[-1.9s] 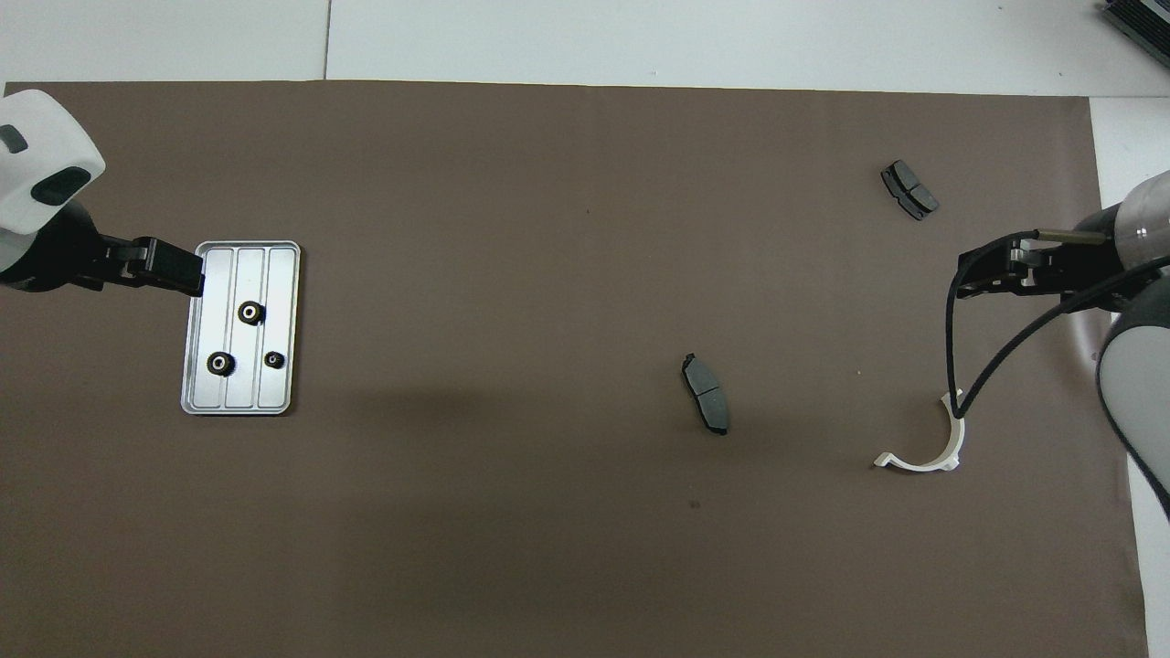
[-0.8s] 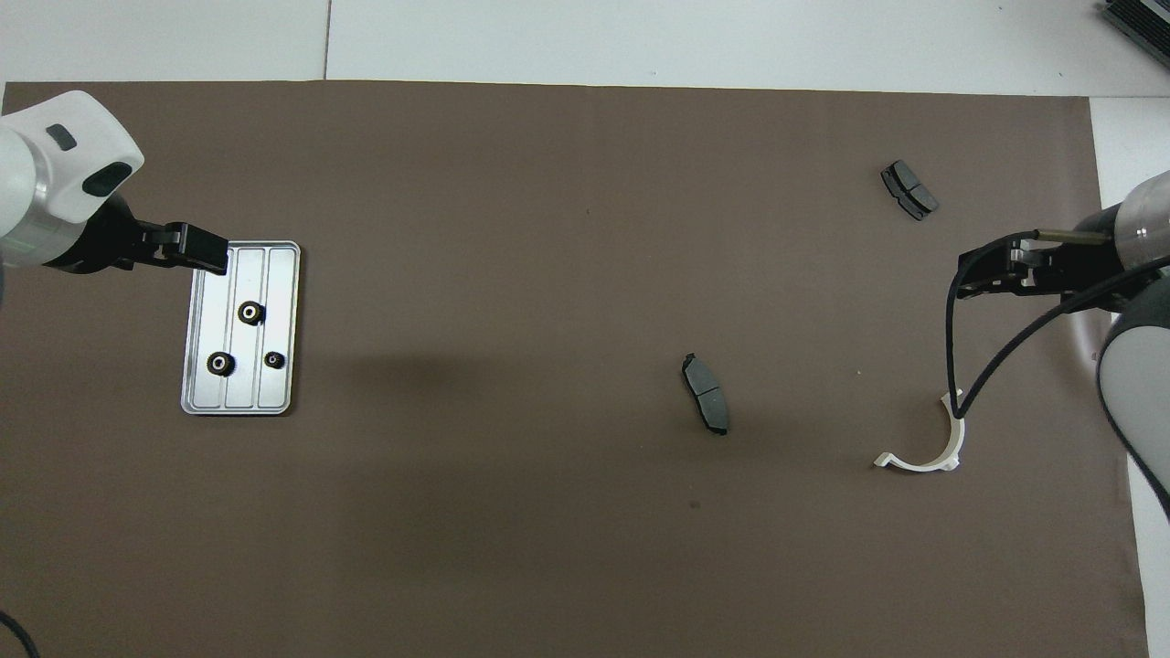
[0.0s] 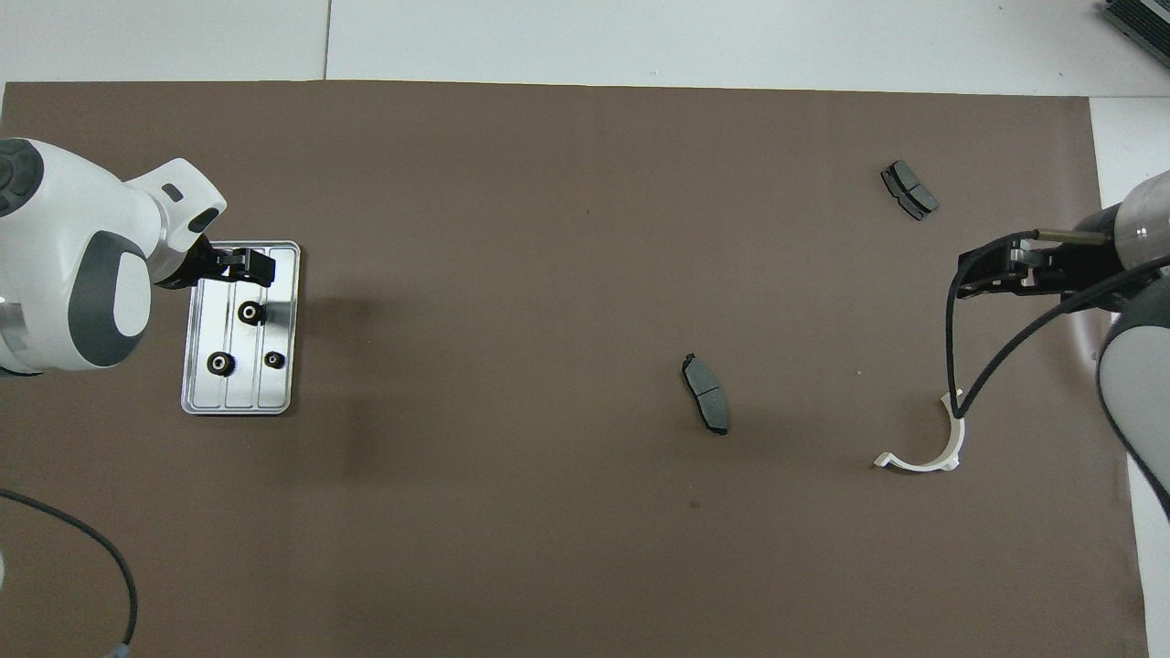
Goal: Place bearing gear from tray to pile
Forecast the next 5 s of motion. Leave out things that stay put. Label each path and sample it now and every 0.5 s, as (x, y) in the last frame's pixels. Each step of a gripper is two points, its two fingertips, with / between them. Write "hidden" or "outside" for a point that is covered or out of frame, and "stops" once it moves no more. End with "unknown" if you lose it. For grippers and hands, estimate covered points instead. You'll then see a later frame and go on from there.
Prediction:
black bearing gear: (250, 313) (250, 313) (250, 313) (253, 301) (352, 290) hidden hidden hidden hidden (643, 413) (643, 413)
robot's left gripper: (263, 276)/(194, 276) (267, 301)/(214, 302) (264, 309)/(231, 310) (260, 309)/(236, 310) (327, 269)/(302, 271) (537, 340)/(512, 344) (629, 393)/(604, 396) (664, 416)/(639, 416) (671, 408)/(635, 409) (649, 356)/(589, 364) (424, 245)/(361, 254)
robot's right gripper: (1064, 299)/(966, 287) (1064, 299)/(966, 287) (1064, 299)/(966, 287) (1064, 299)/(966, 287) (1064, 299)/(966, 287) (1064, 299)/(966, 287) (1064, 299)/(966, 287) (1061, 297)/(964, 284) (1056, 297)/(959, 284) (1037, 299)/(941, 289) (937, 319)/(848, 319)

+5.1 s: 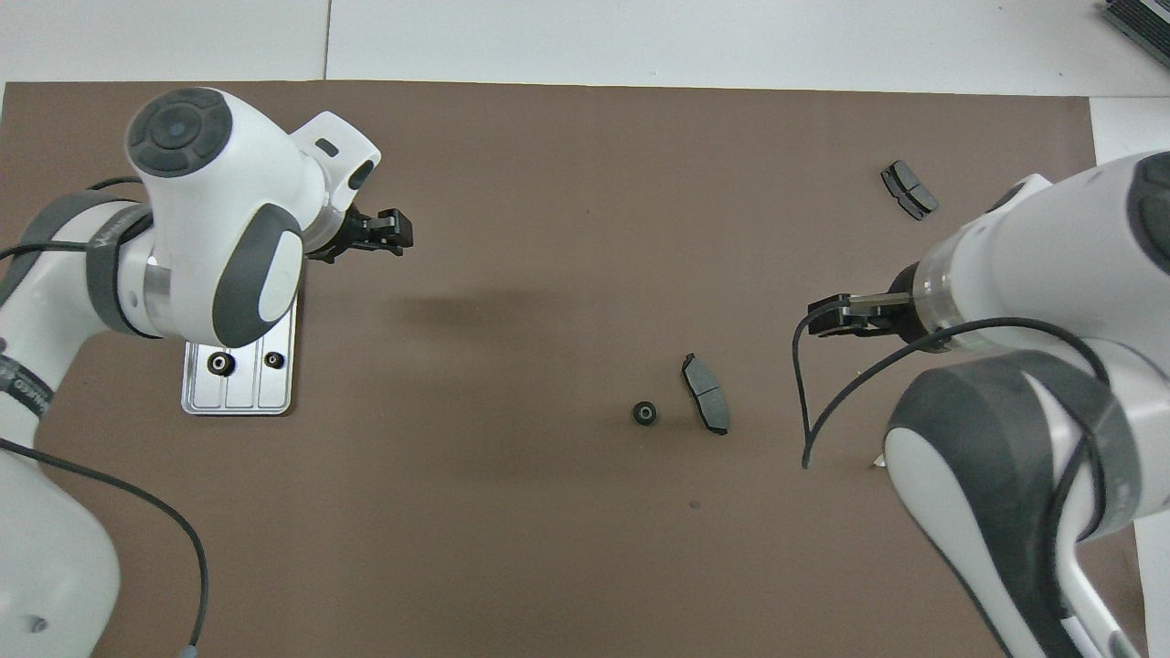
small black bearing gear: (274, 360) (274, 360) (274, 360) (274, 360) (274, 360) (274, 360) (274, 352) (309, 324) (466, 336) hidden hidden
robot's left gripper: (397, 244)/(333, 252) (273, 315)/(219, 311) (286, 348)/(239, 343) (282, 357)/(246, 353) (283, 362)/(250, 360) (276, 360)/(258, 359) (276, 353)/(259, 352) (301, 311)/(284, 310) (476, 344)/(459, 346) (589, 352)/(572, 356) (610, 352)/(593, 355)
robot's right gripper: (913, 324)/(826, 325) (756, 367)/(679, 373) (694, 391)/(627, 397) (683, 399)/(619, 405) (670, 407)/(624, 412) (662, 407)/(635, 409) (663, 398)/(639, 399) (747, 346)/(723, 346) (831, 336)/(808, 338) (841, 347)/(818, 349) (856, 349)/(820, 351)

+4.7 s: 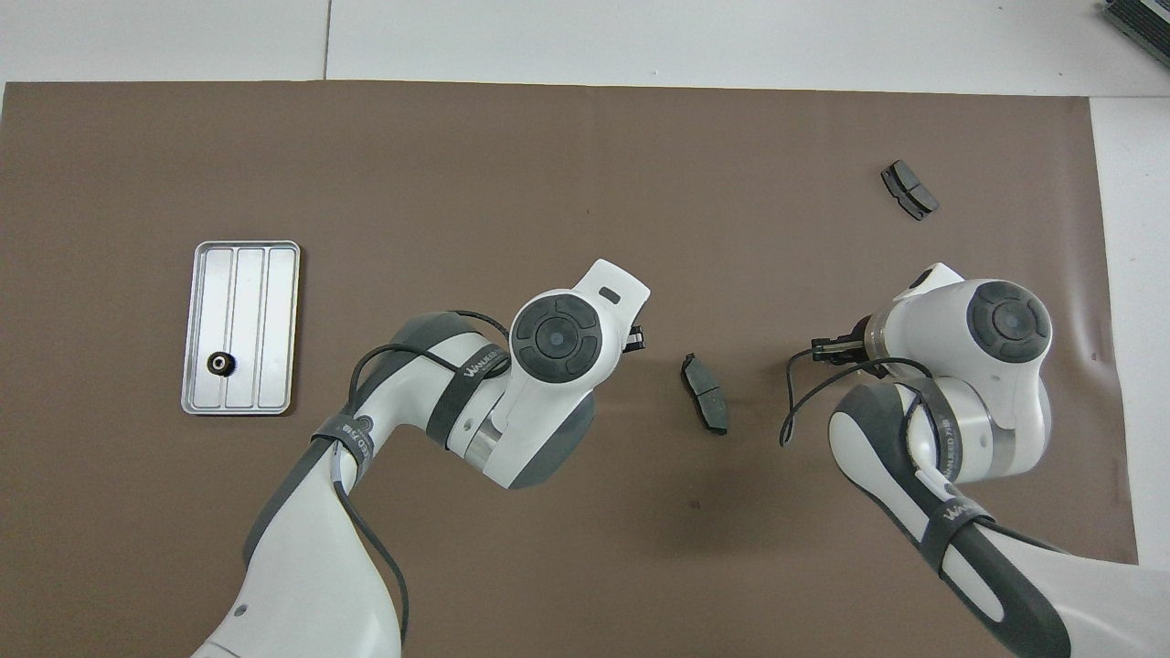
black bearing gear: (221, 364) (221, 364) (221, 364) hidden (221, 364) (221, 364) (221, 364) (221, 364) (221, 364) (231, 359) (340, 363)
robot's left gripper: (603, 345)/(586, 348) (625, 353)/(598, 357) (626, 340)/(569, 351) (464, 265)/(401, 277) (311, 283)/(248, 283) (265, 332)/(207, 330) (256, 357)/(202, 357) (250, 362)/(197, 363) (246, 362)/(207, 363) (242, 361)/(218, 361) (339, 339)/(315, 342)
robot's right gripper: (849, 349)/(827, 350) (866, 348)/(813, 351) (869, 328)/(806, 332) (798, 327)/(737, 331) (695, 318)/(640, 323) (638, 329)/(590, 331) (626, 349)/(588, 350) (617, 352)/(595, 352) (655, 316)/(640, 316) (774, 259)/(758, 259) (807, 249)/(792, 249)

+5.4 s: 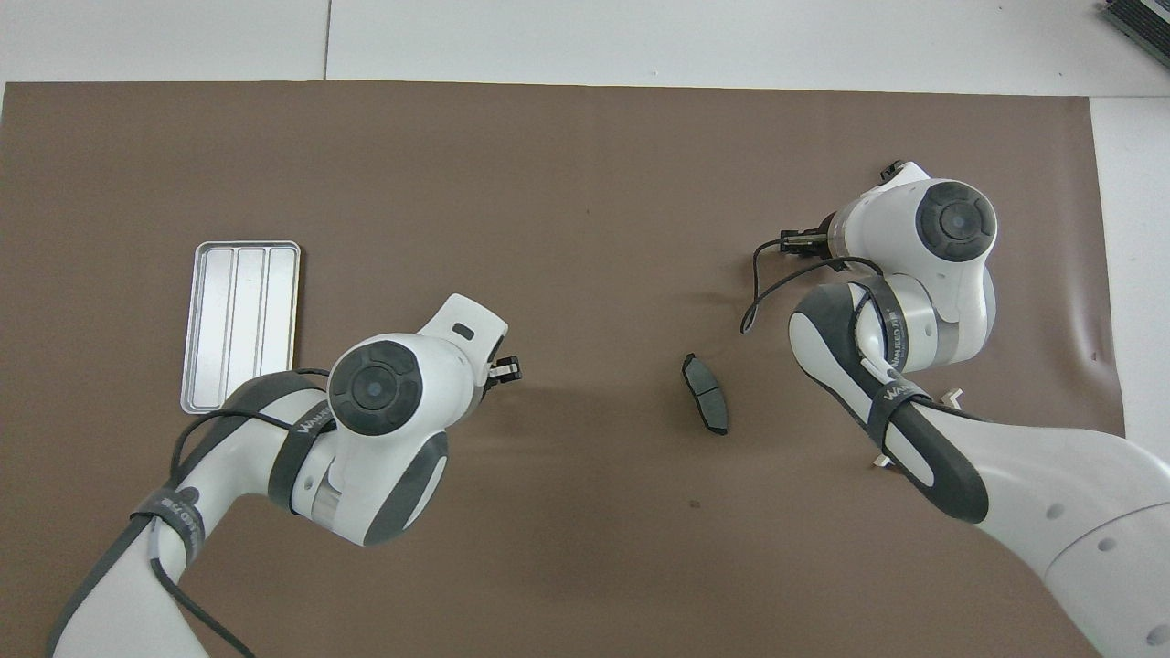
black bearing gear: (494, 375) hidden hidden (576, 364) (576, 364) hidden hidden hidden hidden hidden (872, 298)
robot's left gripper: (493, 372)/(469, 378) (589, 367)/(566, 372) (599, 336)/(544, 352) (405, 275)/(337, 285) (183, 274)/(109, 270) (114, 278)/(17, 268) (156, 268)/(58, 254) (158, 273)/(60, 259) (166, 274)/(69, 267) (128, 276)/(29, 274) (77, 281)/outside
robot's right gripper: (828, 244)/(792, 244) (857, 232)/(792, 232) (882, 264)/(809, 266) (809, 298)/(737, 299) (681, 332)/(612, 330) (620, 351)/(555, 349) (600, 357)/(544, 359) (589, 354)/(558, 355) (609, 336)/(587, 335) (765, 287)/(741, 287) (870, 283)/(846, 285)

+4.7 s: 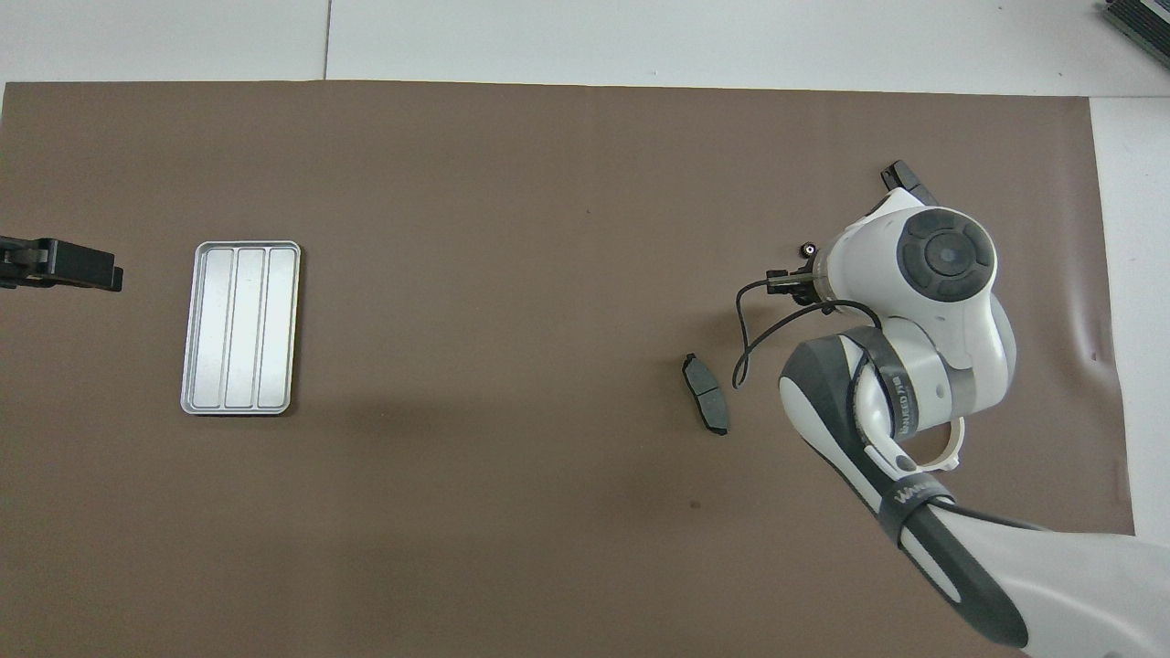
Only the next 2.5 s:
robot's left gripper: (107, 277)/(7, 275) (76, 281)/outside (131, 276)/(32, 263) (131, 276)/(32, 263) (103, 279)/outside (100, 284)/outside
robot's right gripper: (820, 281)/(796, 283) (888, 286)/(864, 287) (903, 289)/(860, 291) (950, 266)/(880, 268) (1033, 257)/(946, 251) (1097, 290)/(996, 282)

